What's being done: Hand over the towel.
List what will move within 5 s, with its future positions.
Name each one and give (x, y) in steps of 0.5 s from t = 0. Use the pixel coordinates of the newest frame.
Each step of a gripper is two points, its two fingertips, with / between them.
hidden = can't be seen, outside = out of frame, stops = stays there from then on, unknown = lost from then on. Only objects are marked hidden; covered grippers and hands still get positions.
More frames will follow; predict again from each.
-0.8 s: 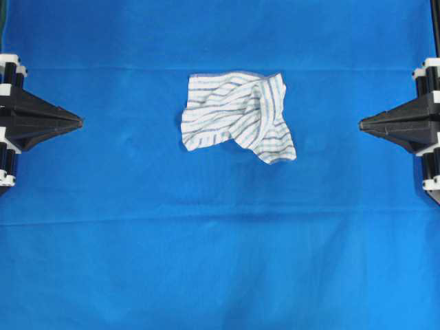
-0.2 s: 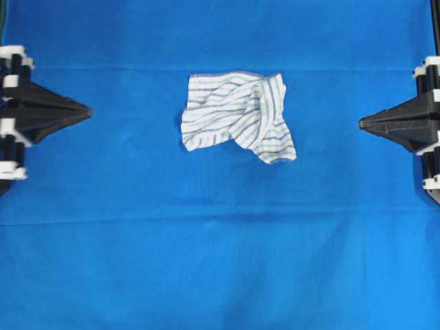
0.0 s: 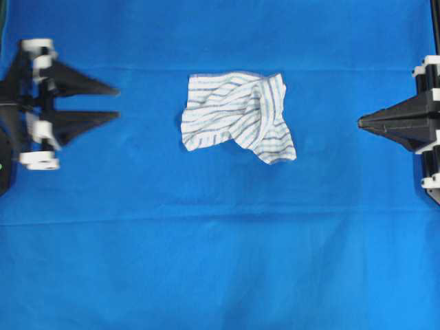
white towel with blue stripes: (239, 115) (239, 115) (239, 115) (239, 115) (241, 109) (220, 109) (204, 113) (203, 113) (191, 113) (189, 110) (186, 108)
robot's left gripper: (113, 86)/(114, 114) (203, 79)/(210, 130) (239, 107)/(247, 150) (239, 117)/(245, 148) (240, 117)/(241, 123) (209, 96)/(210, 103) (188, 102)/(188, 110) (189, 103)/(189, 111) (190, 102)/(190, 110) (190, 102)/(190, 110) (190, 97)/(190, 107)
robot's right gripper: (355, 141)/(354, 125) (350, 141)/(348, 125) (341, 145)/(340, 129) (336, 146)/(335, 131) (336, 146)/(335, 131) (337, 145)/(336, 129) (332, 146)/(331, 131) (280, 167)/(278, 112) (186, 164)/(188, 106) (159, 156)/(163, 105) (165, 140)/(166, 123)

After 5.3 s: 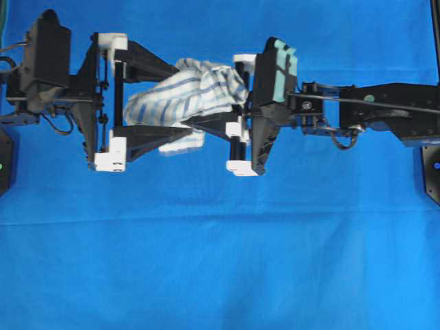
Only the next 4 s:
white towel with blue stripes: (186, 102) (232, 105) (236, 105) (217, 127) (219, 132) stops
robot's left gripper: (188, 70)/(189, 131) (133, 58)/(132, 127) (124, 58)/(123, 126) (125, 58)/(124, 127) (125, 58)/(123, 127) (126, 59)/(124, 127) (125, 59)/(124, 127) (126, 60)/(124, 128) (77, 63)/(74, 131)
robot's right gripper: (171, 138)/(172, 121) (217, 139)/(218, 122) (221, 137)/(222, 121) (214, 152)/(215, 139) (219, 156)/(220, 144) (221, 164)/(228, 121) (248, 135)/(252, 79) (275, 129)/(278, 69) (326, 127)/(329, 64)

